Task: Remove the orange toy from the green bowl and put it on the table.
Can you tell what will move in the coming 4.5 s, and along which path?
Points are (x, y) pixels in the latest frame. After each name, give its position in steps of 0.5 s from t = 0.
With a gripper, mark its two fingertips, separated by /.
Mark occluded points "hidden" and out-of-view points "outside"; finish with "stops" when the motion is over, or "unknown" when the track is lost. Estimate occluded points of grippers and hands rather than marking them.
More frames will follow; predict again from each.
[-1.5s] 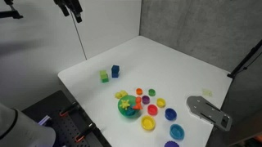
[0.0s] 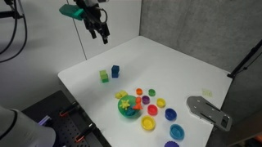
orange toy: (138, 104) (138, 104) (138, 104) (138, 104) (138, 104) (138, 104) (138, 98) (136, 90) (131, 86) (125, 85)
small orange cup: (139, 91) (139, 91) (139, 91) (139, 91) (139, 91) hidden (139, 91) (139, 92) (136, 95) (131, 99)
gripper: (105, 44)/(95, 39) (120, 61)/(110, 55) (130, 79)/(119, 74) (137, 92)/(125, 87) (143, 99)/(132, 94) (143, 103)/(134, 100) (140, 98)/(137, 96) (138, 80)/(135, 79) (139, 67)/(129, 65) (139, 54)/(127, 51)

